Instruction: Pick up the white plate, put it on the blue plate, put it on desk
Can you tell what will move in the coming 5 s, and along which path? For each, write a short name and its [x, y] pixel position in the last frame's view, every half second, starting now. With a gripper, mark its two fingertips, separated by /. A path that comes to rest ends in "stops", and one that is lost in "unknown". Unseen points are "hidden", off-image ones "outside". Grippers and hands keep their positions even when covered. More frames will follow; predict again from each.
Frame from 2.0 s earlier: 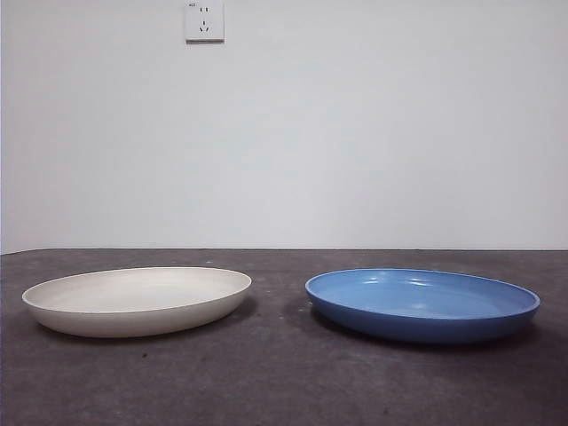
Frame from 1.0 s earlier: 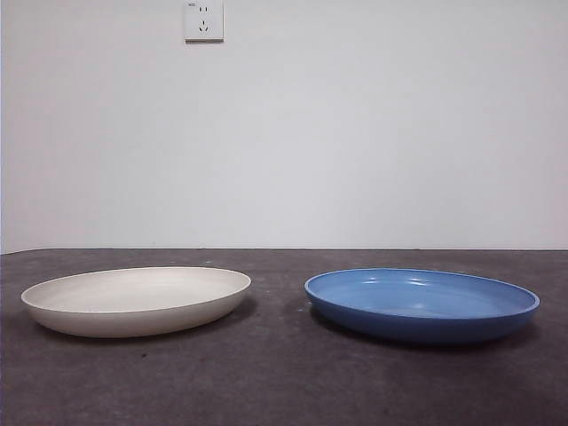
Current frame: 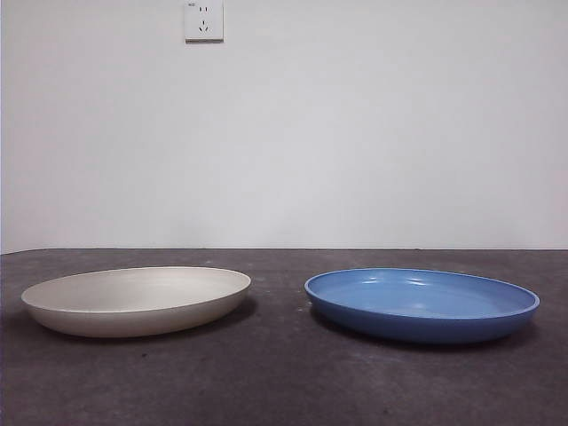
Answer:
white plate: [136, 301] [136, 301] [136, 301] [136, 301] [136, 301] [136, 301] [137, 301] [142, 302] [152, 285] [197, 221] [276, 196]
left gripper: outside outside outside [6, 151]/[76, 124] [22, 241]/[94, 232] [25, 285]/[92, 283] [37, 292]/[79, 293] [52, 293]/[63, 294] [63, 271]/[72, 272] [114, 195]/[121, 195] [190, 172]/[196, 171]

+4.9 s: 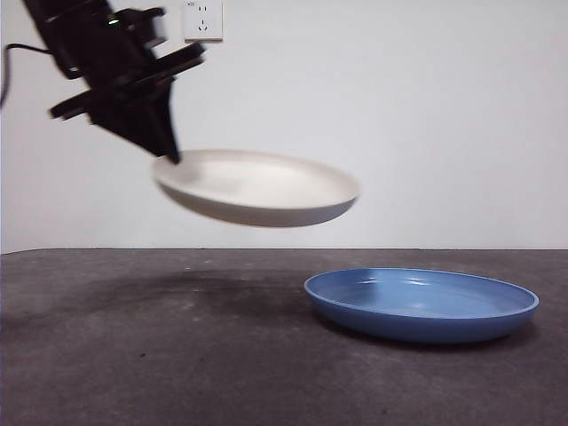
white plate: [256, 187] [327, 217] [377, 253] [411, 277] [415, 289] stops
left gripper: [171, 163]/[177, 162] [236, 193]/[242, 192] [281, 228]/[287, 226] [307, 253]/[313, 252] [302, 265]/[324, 263] [297, 251]/[331, 243] [260, 184]/[298, 171] [210, 95]/[247, 77] [143, 99]/[183, 75] [126, 66]/[162, 23] [120, 53]/[154, 3]
right gripper: outside outside outside outside outside outside outside outside [549, 47]/[566, 73] [545, 56]/[566, 86] [523, 137]/[566, 162]

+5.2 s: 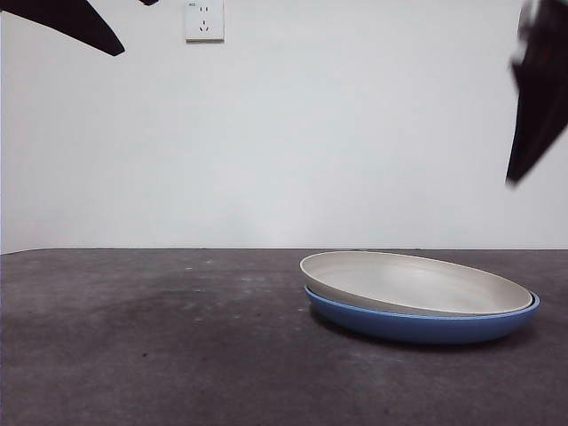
white plate: [415, 289] [415, 289] [415, 289] [415, 289] [419, 289] [408, 256] [365, 197] [303, 207] [283, 262] [287, 280] [288, 283]
blue plate: [422, 305] [422, 305] [422, 305] [422, 305] [424, 305] [413, 271] [369, 211] [307, 224] [288, 280] [290, 294] [290, 295]
right gripper: [510, 184]/[566, 205] [486, 263]/[543, 281] [491, 289]/[534, 296] [503, 298]/[522, 300] [506, 294]/[518, 295] [495, 254]/[506, 255] [450, 198]/[461, 199] [390, 216]/[401, 218] [372, 267]/[383, 269] [367, 276]/[393, 286] [367, 217]/[413, 239]

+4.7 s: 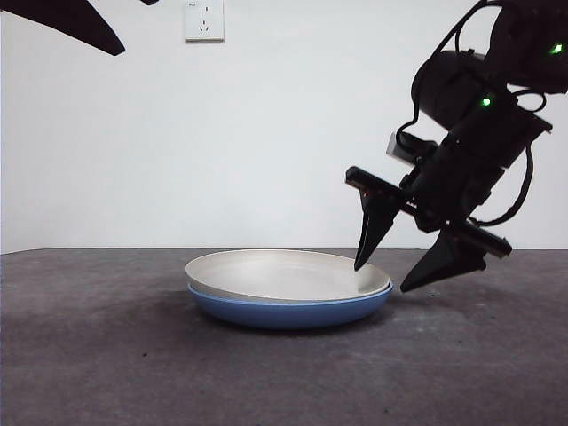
left gripper: [120, 53]/[154, 3] [120, 53]/[154, 3] [120, 53]/[154, 3] [120, 53]/[154, 3] [124, 47]/[149, 9] [132, 35]/[141, 22] [133, 33]/[140, 24] [130, 18]/[137, 9] outside outside outside
right gripper: [356, 270]/[402, 290] [376, 170]/[423, 194] [454, 102]/[506, 140] [500, 89]/[550, 132] [510, 92]/[550, 128] [522, 106]/[536, 115] stops

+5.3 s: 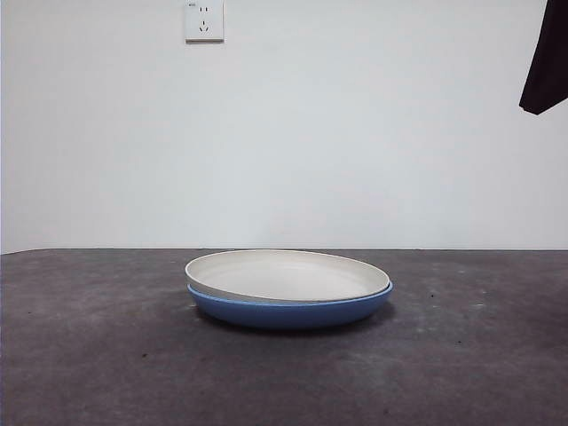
right gripper: [524, 108]/[533, 113] [524, 108]/[533, 113] [524, 108]/[533, 113] [524, 101]/[534, 106] [525, 75]/[535, 82] outside outside outside outside outside outside

